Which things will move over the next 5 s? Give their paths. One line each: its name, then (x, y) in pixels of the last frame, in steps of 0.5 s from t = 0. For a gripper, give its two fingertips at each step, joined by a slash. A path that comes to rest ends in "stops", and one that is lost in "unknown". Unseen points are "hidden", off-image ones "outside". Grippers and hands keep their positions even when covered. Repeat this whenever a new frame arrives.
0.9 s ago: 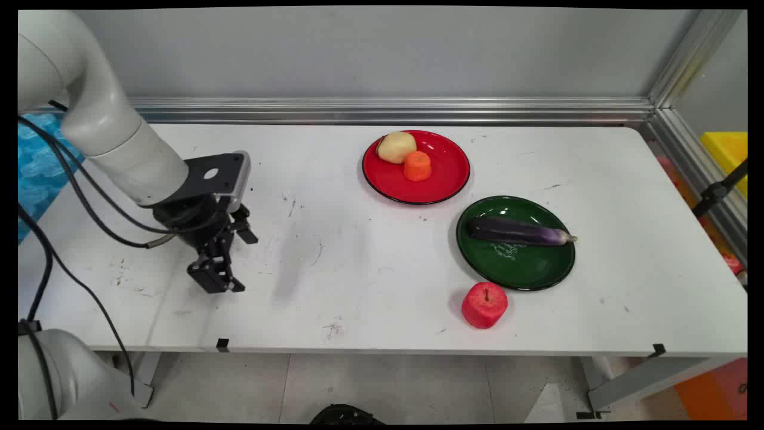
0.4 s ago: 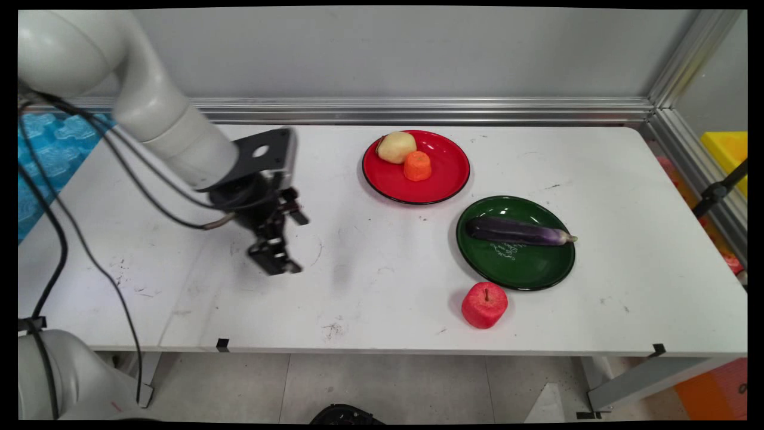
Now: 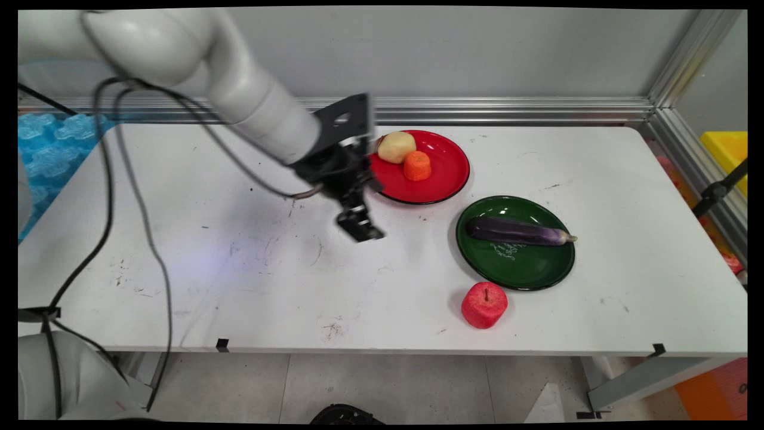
purple eggplant: (518, 233) (518, 233) (518, 233) (518, 233) (518, 233) (521, 228) (528, 220) (518, 184) (476, 167) (444, 162) (432, 169)
black robot gripper: (381, 235)/(381, 188) (453, 212)/(450, 167) (480, 225)/(478, 178) (482, 235)/(484, 194) (483, 242)/(487, 207) (487, 234)/(490, 216) (492, 226)/(494, 208) (481, 196)/(482, 178) (442, 181)/(441, 164) (412, 177)/(411, 159) (402, 182)/(401, 164)

